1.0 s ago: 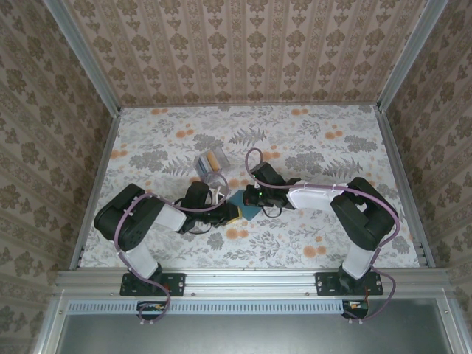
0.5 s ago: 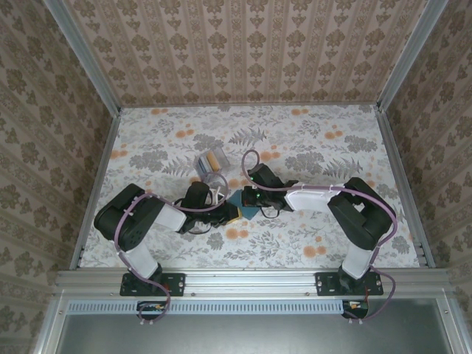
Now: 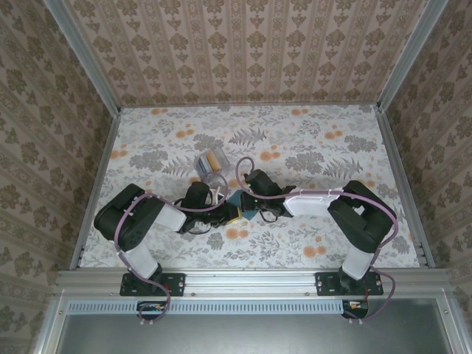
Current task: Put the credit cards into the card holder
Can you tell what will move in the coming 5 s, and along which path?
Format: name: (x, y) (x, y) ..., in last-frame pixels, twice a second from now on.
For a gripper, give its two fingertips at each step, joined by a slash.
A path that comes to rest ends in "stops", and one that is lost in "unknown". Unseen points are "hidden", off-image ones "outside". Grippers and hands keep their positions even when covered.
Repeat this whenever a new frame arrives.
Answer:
robot's left gripper: (239, 216)/(241, 215) (239, 216)/(240, 215) (239, 216)/(240, 215) (230, 213)/(232, 212) (230, 214)/(232, 212) (231, 213)/(233, 212) (232, 212)/(234, 211) (233, 211)/(234, 210) (229, 209)/(232, 206) (182, 177)/(195, 172) (146, 169)/(175, 167)
robot's right gripper: (243, 200)/(244, 200) (243, 200)/(243, 200) (241, 199)/(242, 199) (244, 198)/(244, 198) (241, 196)/(242, 196) (240, 197)/(240, 197) (239, 199)/(240, 199) (242, 201)/(242, 201) (239, 203)/(244, 200) (253, 170)/(274, 163) (297, 161)/(327, 160)

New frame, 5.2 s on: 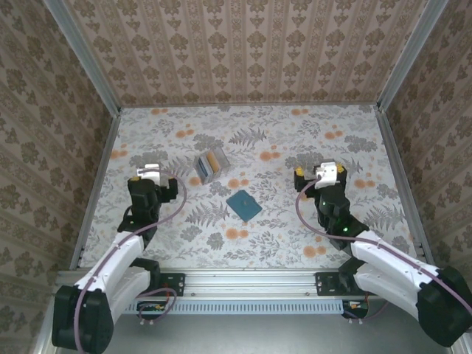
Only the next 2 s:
robot's left gripper: (141, 178)/(169, 177) (134, 176)/(161, 174) (141, 166)/(166, 165) stops
robot's right gripper: (302, 167)/(332, 165) (320, 173)/(348, 174) (323, 160)/(349, 163) stops

